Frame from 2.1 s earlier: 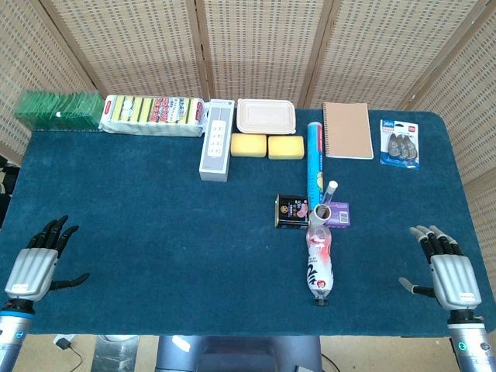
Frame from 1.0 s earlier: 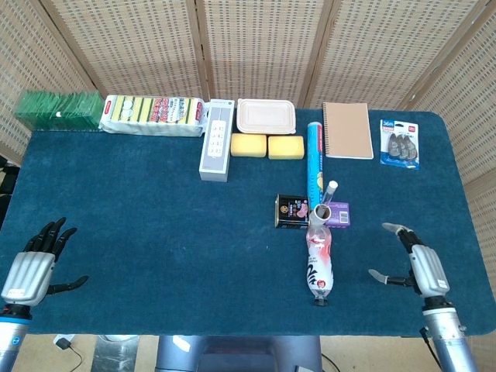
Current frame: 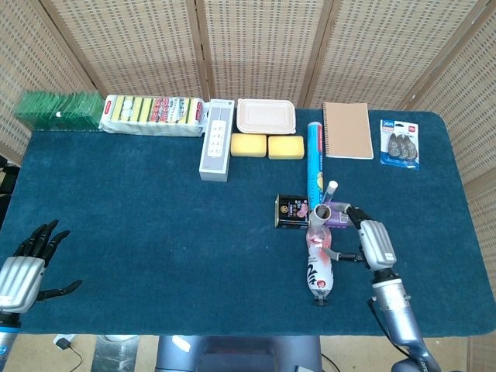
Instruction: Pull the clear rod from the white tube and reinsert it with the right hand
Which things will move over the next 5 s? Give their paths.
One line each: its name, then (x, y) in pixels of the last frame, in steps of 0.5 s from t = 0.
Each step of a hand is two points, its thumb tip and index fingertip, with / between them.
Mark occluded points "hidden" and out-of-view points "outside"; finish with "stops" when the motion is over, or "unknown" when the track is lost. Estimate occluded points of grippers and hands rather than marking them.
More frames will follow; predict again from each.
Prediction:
right robot hand: (322, 248)/(329, 205) (323, 232)/(332, 192) (326, 226)/(337, 189) (336, 224)/(348, 183) (327, 223)/(339, 184) (317, 223)/(328, 187) (309, 221)/(320, 188) (305, 218)/(313, 189) (308, 214)/(312, 189) (309, 205)/(312, 187) (314, 207)/(320, 195)

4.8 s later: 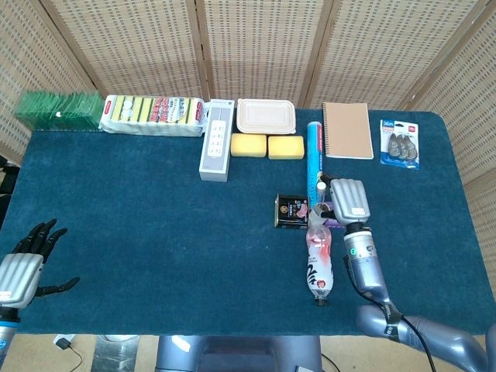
right robot hand: (314, 206)/(318, 191) (315, 208)/(323, 202) (312, 208)/(322, 203) (313, 207)/(319, 202) (313, 206)/(320, 201) (312, 205)/(319, 199) (311, 202)/(318, 196) (311, 199)/(318, 192) (311, 196)/(318, 190) (313, 194)/(322, 190) (313, 199)/(324, 196)

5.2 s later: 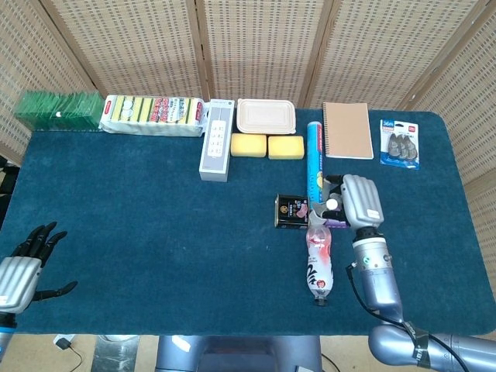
clear rod with white cap: (325, 212) (334, 224) (348, 222) (343, 235) (335, 236) (329, 244) (324, 243) (311, 230) (305, 213) (310, 205) (317, 202)
right robot hand: (312, 203)/(324, 200) (321, 220)/(333, 215) (336, 220)/(347, 216) (328, 230)/(340, 227) (321, 230)/(332, 227) (317, 237)/(327, 235) (310, 235)/(321, 233) (296, 220)/(306, 217) (293, 202)/(303, 199) (299, 193)/(309, 191) (306, 191)/(317, 189)

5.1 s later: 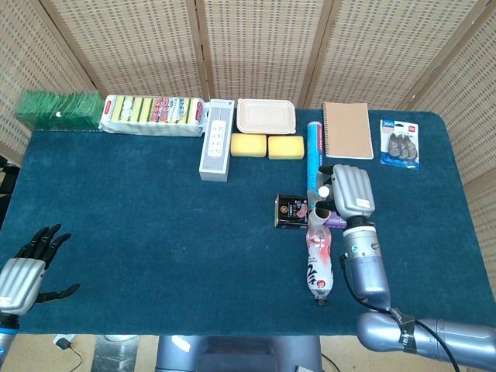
clear rod with white cap: (319, 202) (325, 202) (332, 205) (330, 209) (328, 211) (326, 212) (322, 212) (317, 213) (312, 213) (314, 209) (319, 207)
right robot hand: (308, 191)/(319, 188) (318, 191)/(326, 188) (322, 194)/(332, 193) (321, 198)/(330, 198) (319, 201)/(328, 200) (317, 202)/(325, 201) (312, 204)/(320, 201) (307, 205)/(315, 202) (303, 206)/(310, 202) (305, 203)/(311, 198) (309, 202)/(313, 192)

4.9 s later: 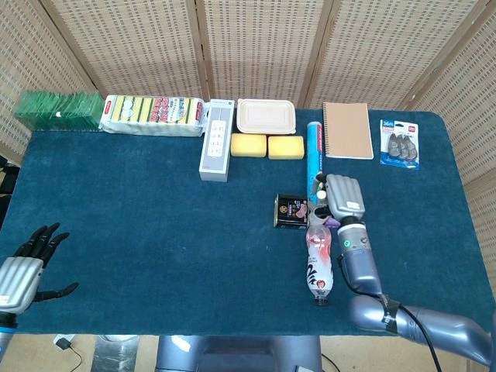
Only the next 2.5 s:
left robot hand: (78, 284)/(69, 233) (79, 284)/(71, 233) (79, 284)/(70, 234) (79, 285)/(71, 234) (83, 286)/(77, 235) (87, 288)/(82, 236)
right robot hand: (308, 202)/(313, 192) (311, 202)/(315, 190) (313, 208)/(315, 182) (315, 212)/(315, 176) (325, 221)/(323, 179) (346, 234)/(342, 191)

